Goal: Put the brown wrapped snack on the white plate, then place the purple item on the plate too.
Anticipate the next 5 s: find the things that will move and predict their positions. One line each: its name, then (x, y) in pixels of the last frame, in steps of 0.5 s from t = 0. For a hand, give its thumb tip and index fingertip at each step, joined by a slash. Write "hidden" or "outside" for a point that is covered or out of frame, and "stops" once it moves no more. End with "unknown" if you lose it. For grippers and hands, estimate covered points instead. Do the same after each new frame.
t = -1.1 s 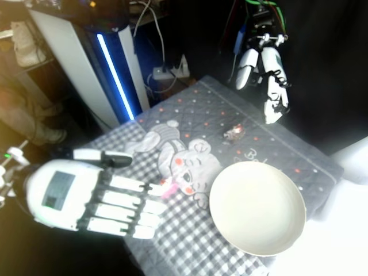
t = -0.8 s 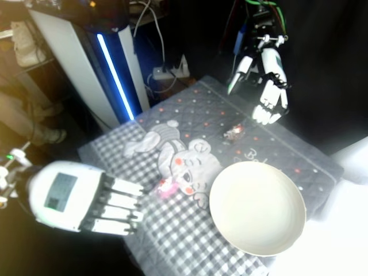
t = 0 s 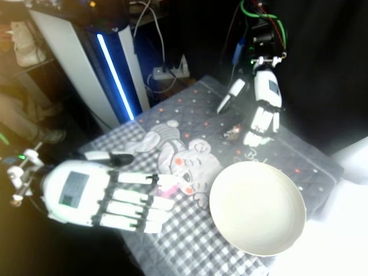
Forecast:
brown wrapped snack: (234, 133) (235, 134) (246, 126) (253, 163) (258, 183) (251, 181) (248, 182) stops
pink-purple wrapped candy: (167, 188) (167, 188) (167, 188) (167, 188) (167, 188) (167, 188) hidden hidden hidden (177, 203) hidden
left robot hand: (133, 158)/(178, 180) (135, 156)/(183, 178) (137, 159)/(185, 180) (140, 160)/(187, 183) (143, 162)/(188, 183) (147, 166)/(191, 185) (155, 180)/(191, 187) (163, 183)/(192, 182) (165, 185)/(181, 185) (168, 200)/(182, 201) (214, 188)/(248, 193)
right robot hand: (218, 112)/(246, 143) (231, 128)/(240, 144) (243, 121)/(251, 137) (245, 155)/(259, 174) (237, 158)/(270, 195) (220, 129)/(248, 163) (231, 115)/(259, 141) (236, 111)/(263, 133) (235, 110)/(262, 132) (233, 112)/(259, 134) (232, 113)/(257, 135)

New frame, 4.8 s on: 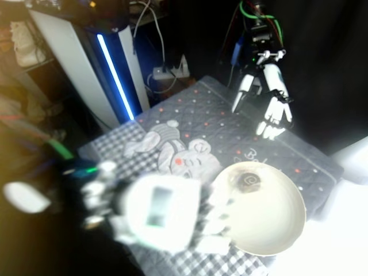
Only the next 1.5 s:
left robot hand: (212, 197)/(228, 194) (219, 174)/(279, 191) (187, 153)/(256, 169) (142, 137)/(181, 157)
right robot hand: (232, 112)/(258, 134) (231, 113)/(257, 136) (234, 95)/(263, 113) (232, 72)/(268, 82)

